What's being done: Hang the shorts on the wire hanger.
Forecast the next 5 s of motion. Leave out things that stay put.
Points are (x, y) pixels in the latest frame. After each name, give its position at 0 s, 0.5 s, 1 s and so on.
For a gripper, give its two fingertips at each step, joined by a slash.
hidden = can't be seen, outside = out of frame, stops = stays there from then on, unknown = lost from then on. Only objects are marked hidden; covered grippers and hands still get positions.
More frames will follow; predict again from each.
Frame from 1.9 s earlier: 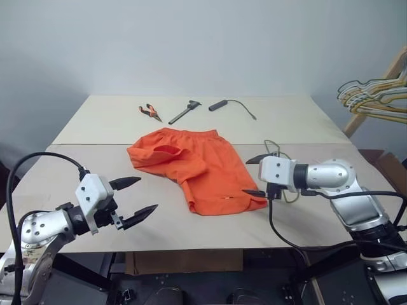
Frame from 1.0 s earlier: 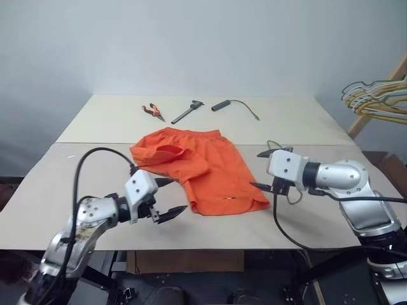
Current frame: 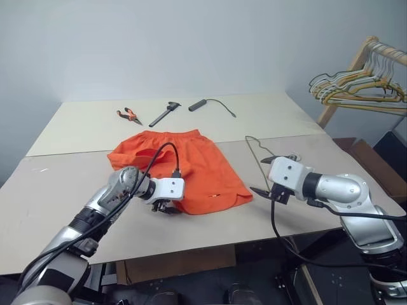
orange shorts: (182, 170) (176, 173) (158, 179) (139, 184) (135, 186) (135, 186) (133, 186) (127, 187) (127, 183) stops
left gripper: (181, 198)/(182, 212) (160, 201)/(160, 206) (121, 199)/(120, 214) (83, 196)/(80, 223) (102, 206)/(98, 240) (131, 226)/(126, 259) (135, 231)/(133, 249) (125, 234)/(124, 242) (104, 226)/(106, 235) (99, 223)/(103, 233) (99, 222)/(106, 233)
right gripper: (259, 161)/(249, 187) (258, 161)/(248, 186) (256, 160)/(246, 186) (255, 160)/(245, 186) (252, 162)/(242, 187) (252, 162)/(241, 186) (252, 161)/(240, 186) (240, 162)/(231, 187) (198, 170)/(198, 194) (185, 177)/(186, 193) (181, 183)/(182, 188)

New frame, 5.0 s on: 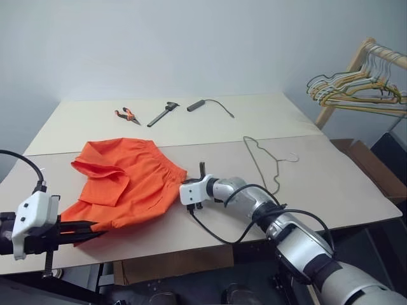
orange shorts: (126, 184) (146, 181) (165, 179) (180, 178) (180, 194) (180, 210) (182, 211) (179, 212) (178, 211) (177, 208) (176, 205)
left gripper: (99, 222)/(106, 233) (112, 207)/(116, 214) (126, 191)/(126, 196) (134, 177)/(132, 180) (121, 205)/(118, 214) (109, 233)/(105, 247) (122, 204)/(119, 236) (156, 183)/(166, 207) (157, 177)/(167, 194) (140, 163)/(146, 174) (124, 150)/(126, 154)
right gripper: (181, 183)/(182, 188) (196, 189)/(197, 194) (212, 196)/(212, 200) (221, 206)/(221, 210) (227, 212)/(228, 216) (234, 218)/(235, 222) (234, 221)/(237, 232) (248, 201)/(250, 229) (252, 189)/(250, 219) (254, 180)/(249, 209) (257, 172)/(249, 200)

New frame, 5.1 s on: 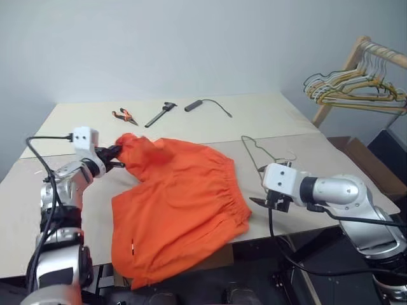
orange shorts: (176, 205) (164, 202) (161, 201) (159, 202) stops
green wire hanger: (264, 161) (264, 161) (263, 161) (261, 160) (258, 159) (258, 159) (254, 157) (232, 138) (209, 126) (201, 118) (185, 98)
left gripper: (121, 147)/(121, 150) (86, 144)/(98, 149) (56, 145)/(81, 151) (91, 154)/(110, 171) (158, 179)/(162, 213) (169, 186)/(170, 223) (169, 158)/(182, 183) (175, 137)/(187, 148) (181, 121)/(186, 127) (185, 114)/(187, 118) (169, 95)/(170, 98)
right gripper: (258, 170)/(249, 198) (258, 169)/(248, 193) (259, 167)/(247, 187) (256, 163)/(243, 178) (253, 165)/(240, 177) (251, 170)/(247, 173) (251, 172)/(248, 175) (237, 164)/(235, 169) (222, 160)/(220, 163) (216, 156)/(214, 159) (235, 125)/(218, 151)

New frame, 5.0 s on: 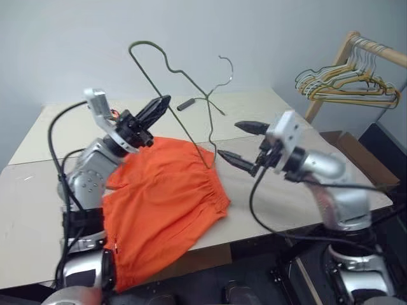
green wire hanger: (185, 98) (151, 78) (156, 82) (161, 86) (168, 86) (233, 122) (257, 180) (253, 182) (248, 185) (240, 172) (228, 173)
left gripper: (169, 95)/(170, 98) (105, 71)/(108, 76) (116, 78)/(119, 83) (126, 85)/(129, 88) (141, 95)/(145, 99) (167, 159)/(172, 186) (165, 172)/(167, 200) (168, 169)/(171, 197) (167, 170)/(170, 198) (167, 170)/(170, 198) (166, 173)/(171, 201)
right gripper: (235, 125)/(218, 151) (231, 159)/(230, 172) (211, 162)/(210, 173) (193, 167)/(191, 172) (191, 166)/(189, 170) (240, 180)/(240, 182) (265, 219)/(264, 221) (263, 218)/(262, 220) (260, 222)/(259, 224) (257, 209)/(256, 212) (248, 207)/(247, 209)

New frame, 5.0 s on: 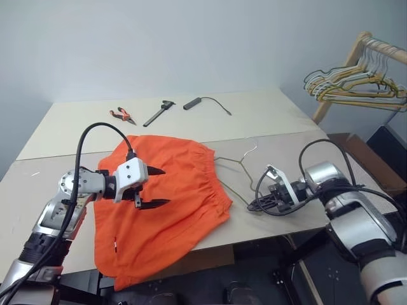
orange shorts: (158, 203) (160, 201) (163, 198) (156, 203) (153, 205) (151, 208) (151, 208) (150, 206) (147, 203) (146, 202) (162, 203)
green wire hanger: (228, 173) (225, 161) (219, 152) (204, 158) (196, 161) (193, 163) (193, 165) (188, 152) (189, 140) (188, 135) (182, 140)
left gripper: (166, 173)/(171, 201) (167, 174)/(172, 201) (160, 125)/(175, 151) (158, 112)/(165, 142) (160, 132)/(158, 159) (158, 145)/(163, 161) (161, 157)/(164, 161) (157, 151)/(159, 153) (155, 141)/(157, 143) (153, 138)/(156, 140) (146, 144)/(148, 146)
right gripper: (248, 207)/(247, 209) (242, 194)/(242, 197) (238, 189)/(238, 191) (232, 188)/(231, 191) (228, 186)/(227, 189) (227, 186)/(226, 189) (228, 184)/(226, 190) (275, 150)/(263, 167) (233, 178)/(221, 191) (209, 187)/(208, 191) (226, 179)/(225, 181)

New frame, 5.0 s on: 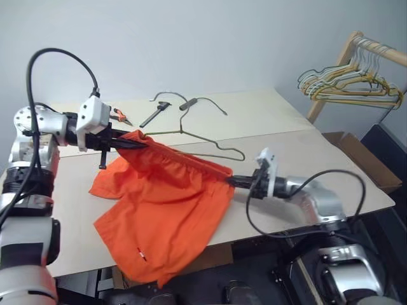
orange shorts: (162, 203) (175, 204) (178, 203) (182, 203) (183, 202) (184, 197) (184, 195) (183, 195) (181, 193) (181, 192) (183, 189)
green wire hanger: (182, 140) (179, 148) (178, 153) (179, 154) (180, 156) (186, 153) (188, 153) (188, 153) (189, 152) (189, 146) (198, 139)
left gripper: (146, 144)/(148, 146) (144, 152)/(146, 155) (143, 157)/(145, 160) (145, 158)/(147, 160) (142, 157)/(144, 159) (148, 150)/(150, 153) (150, 146)/(152, 149) (150, 145)/(152, 147) (153, 146)/(155, 148) (150, 133)/(155, 145) (153, 109)/(158, 139)
right gripper: (226, 179)/(225, 181) (240, 175)/(240, 178) (241, 174)/(241, 176) (243, 169)/(243, 172) (243, 167)/(243, 170) (237, 160)/(237, 163) (227, 153)/(226, 162) (226, 158)/(223, 169) (221, 154)/(216, 165) (221, 155)/(215, 163) (226, 156)/(223, 160)

